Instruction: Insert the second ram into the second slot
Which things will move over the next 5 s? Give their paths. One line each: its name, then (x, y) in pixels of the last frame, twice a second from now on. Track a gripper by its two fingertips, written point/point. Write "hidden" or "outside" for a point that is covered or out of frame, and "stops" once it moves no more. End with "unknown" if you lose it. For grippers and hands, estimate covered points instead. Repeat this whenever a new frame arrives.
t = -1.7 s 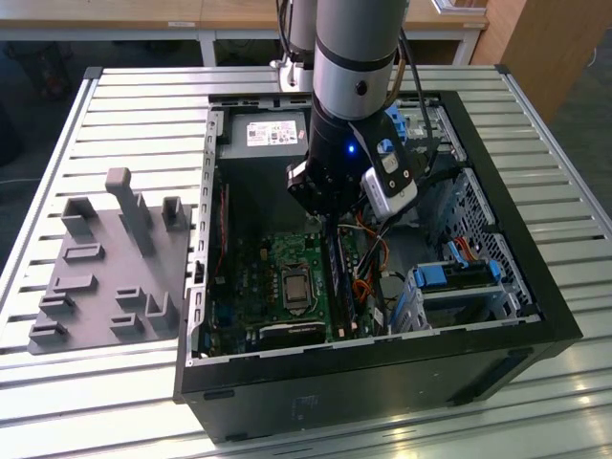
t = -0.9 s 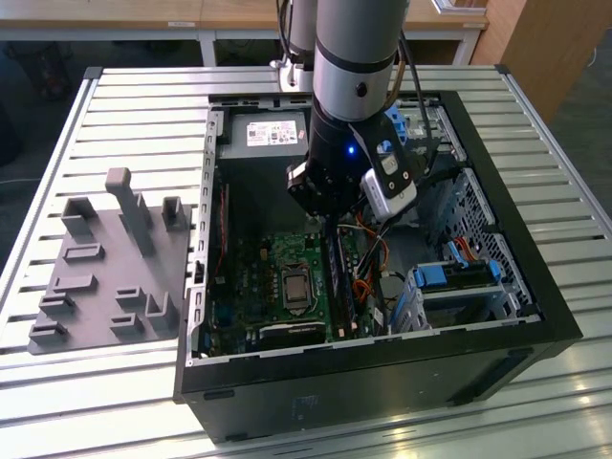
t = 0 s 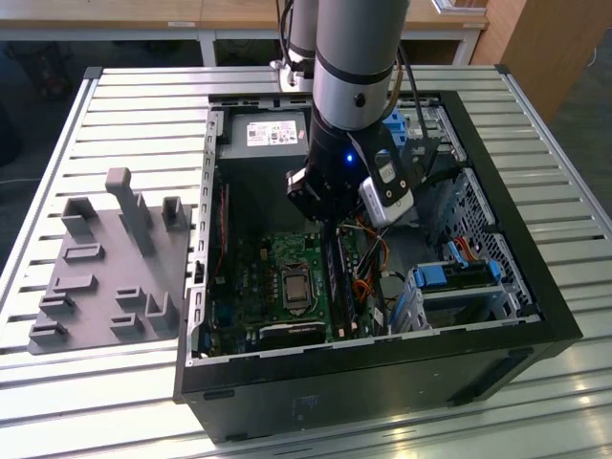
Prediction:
black RAM stick: (332, 259) (332, 262) (332, 265) (333, 267) (334, 270) (334, 272) (334, 275) stops
black robot gripper: (325, 242)/(333, 241) (325, 246)/(333, 245) (326, 249)/(333, 248) (328, 252)/(335, 251) (328, 255)/(335, 254) (327, 258)/(335, 257) (327, 261)/(335, 260) stops

